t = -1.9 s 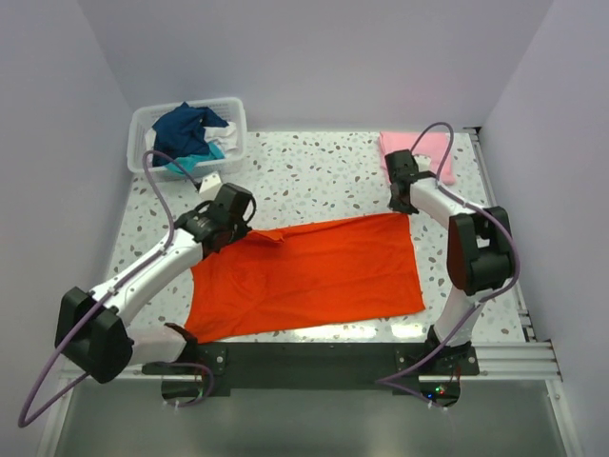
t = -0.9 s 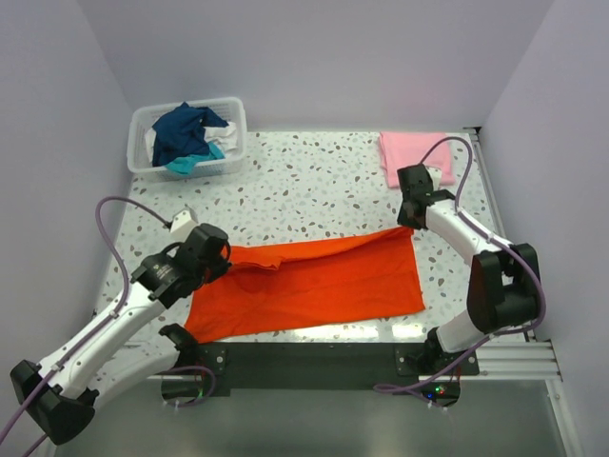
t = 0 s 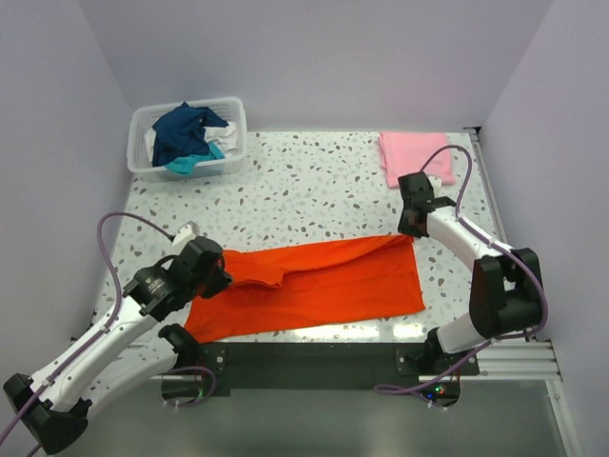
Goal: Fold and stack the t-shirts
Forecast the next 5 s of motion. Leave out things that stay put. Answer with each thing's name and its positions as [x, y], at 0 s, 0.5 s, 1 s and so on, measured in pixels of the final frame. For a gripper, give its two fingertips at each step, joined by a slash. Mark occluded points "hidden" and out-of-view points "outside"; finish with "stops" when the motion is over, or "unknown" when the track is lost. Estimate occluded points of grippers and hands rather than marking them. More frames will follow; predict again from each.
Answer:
orange t-shirt: [307, 288] [307, 288] [306, 288] [305, 288] [307, 285] [322, 273] [335, 261] [331, 251] [321, 238] [319, 223] [319, 223]
robot's left gripper: [231, 279]/[231, 279] [226, 302]/[226, 302] [236, 309]/[236, 309] [221, 315]/[253, 304] [237, 300]/[267, 288] [266, 253]/[293, 240] [329, 192]/[353, 183] [320, 185]/[345, 175] [298, 170]/[322, 159] [303, 162]/[326, 152] [301, 168]/[333, 165]
robot's right gripper: [411, 232]/[411, 232] [413, 244]/[414, 245] [402, 240]/[435, 249] [404, 232]/[436, 241] [354, 245]/[384, 247] [350, 270]/[379, 272] [324, 332]/[352, 323] [321, 319]/[351, 308] [325, 310]/[356, 301] [328, 300]/[360, 295] [344, 291]/[377, 290]

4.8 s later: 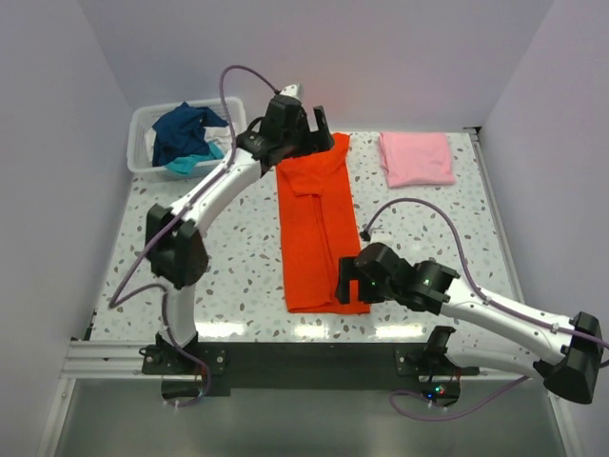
orange t-shirt: [319, 223] [319, 223] [319, 223] [319, 223] [319, 223] [319, 224] [317, 229] [315, 231] [314, 218] [313, 204] [313, 201]
robot's left gripper: [303, 149]/[334, 143] [271, 265]/[303, 263] [276, 309]/[296, 308] [292, 309]/[292, 309] [290, 311]/[290, 311] [289, 311]/[289, 311] [288, 319]/[288, 319] [284, 319]/[284, 319] [288, 268]/[288, 268] [285, 226]/[285, 226] [282, 208]/[282, 208]
robot's right gripper: [336, 293]/[369, 291] [359, 290]/[392, 292] [355, 291]/[388, 295] [354, 298]/[385, 302] [358, 307]/[371, 308] [359, 311]/[368, 311] [360, 318]/[361, 318] [355, 316]/[356, 315] [347, 266]/[347, 266] [348, 220]/[348, 220] [345, 204]/[345, 204]

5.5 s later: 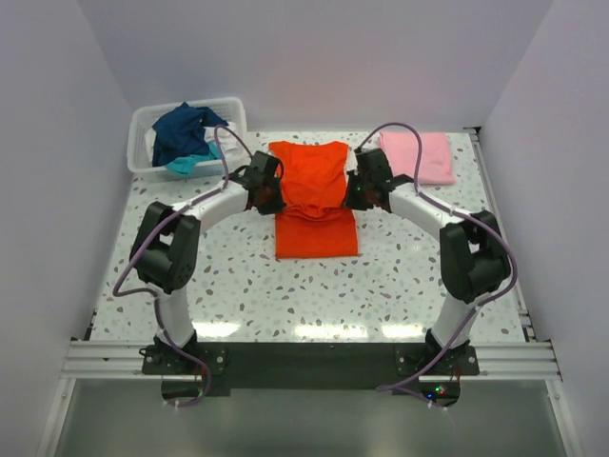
orange t-shirt: [313, 200] [313, 200] [313, 200] [313, 200] [313, 200] [313, 200] [313, 200] [313, 200] [312, 201] [311, 202] [308, 213]
robot's left gripper: [282, 210]/[282, 210] [270, 209]/[298, 203] [250, 225]/[279, 217] [225, 261]/[254, 250] [226, 266]/[256, 255] [243, 263]/[271, 254] [269, 259]/[283, 256] [280, 255]/[280, 255] [279, 256]/[279, 256] [278, 257]/[278, 257] [272, 269]/[272, 269]
robot's right gripper: [343, 205]/[343, 205] [330, 198]/[355, 201] [319, 216]/[346, 216] [278, 228]/[302, 224] [265, 192]/[289, 189] [329, 172]/[355, 179] [358, 216]/[384, 226] [361, 226]/[387, 236] [344, 247]/[363, 253] [346, 256]/[352, 258] [349, 267]/[349, 267]

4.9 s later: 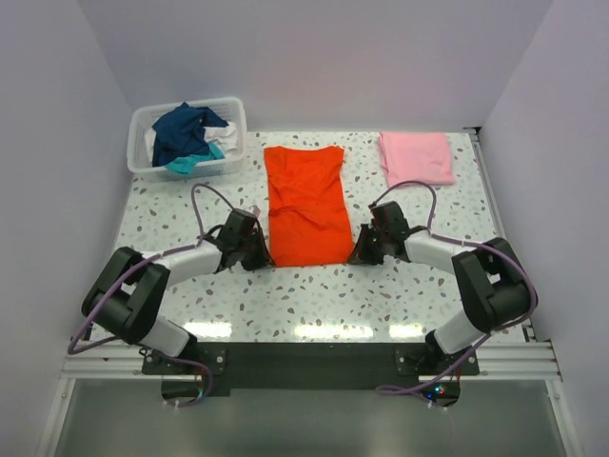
orange t-shirt: [307, 207] [310, 242] [312, 273] [314, 262] [313, 243] [312, 239] [310, 235] [311, 232] stops
robot's left gripper: [274, 264]/[274, 264] [270, 303]/[270, 303] [270, 340]/[270, 340] [277, 315]/[277, 315] [270, 253]/[270, 253] [265, 224]/[265, 224] [265, 207]/[265, 207] [270, 200]/[270, 200] [267, 196]/[287, 190] [270, 182]/[297, 174] [283, 197]/[307, 190]
robot's right gripper: [349, 261]/[349, 261] [355, 304]/[355, 304] [360, 339]/[360, 339] [365, 307]/[365, 307] [368, 262]/[368, 262] [356, 230]/[357, 230] [351, 213]/[352, 213] [349, 210]/[350, 210] [342, 202]/[361, 210] [330, 190]/[355, 199] [320, 201]/[345, 210]

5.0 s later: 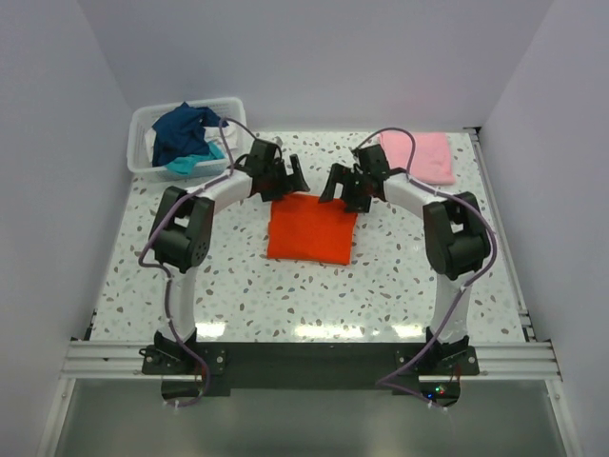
orange t-shirt: [311, 228] [312, 225] [312, 225] [312, 225] [310, 223] [309, 208] [346, 182] [378, 159] [395, 144] [403, 141] [408, 151]
robot's left gripper: [282, 197]/[307, 189] [274, 192]/[300, 185] [210, 209]/[241, 195] [188, 255]/[216, 235] [188, 259]/[216, 238] [185, 263]/[213, 241] [176, 271]/[203, 246] stops
robot's right gripper: [320, 201]/[345, 210] [324, 190]/[349, 195] [343, 207]/[372, 209] [335, 231]/[360, 231] [335, 229]/[349, 228] [338, 207]/[339, 207] [364, 170]/[364, 170] [402, 141]/[402, 141] [412, 122]/[412, 121] [417, 115]/[417, 114] [431, 133]/[432, 133]

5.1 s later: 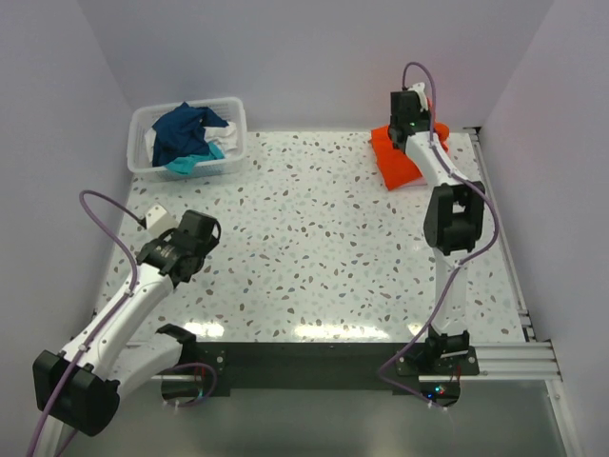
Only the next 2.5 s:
robot's left gripper: [176, 266]/[202, 242] [180, 266]/[207, 242] [181, 263]/[208, 240] [180, 258]/[208, 234] [187, 257]/[216, 236] [189, 266]/[218, 246]
robot's right gripper: [434, 136]/[435, 136] [441, 156]/[447, 156] [438, 163]/[466, 168] [429, 144]/[461, 153] [404, 191]/[438, 200] [389, 245]/[418, 254]

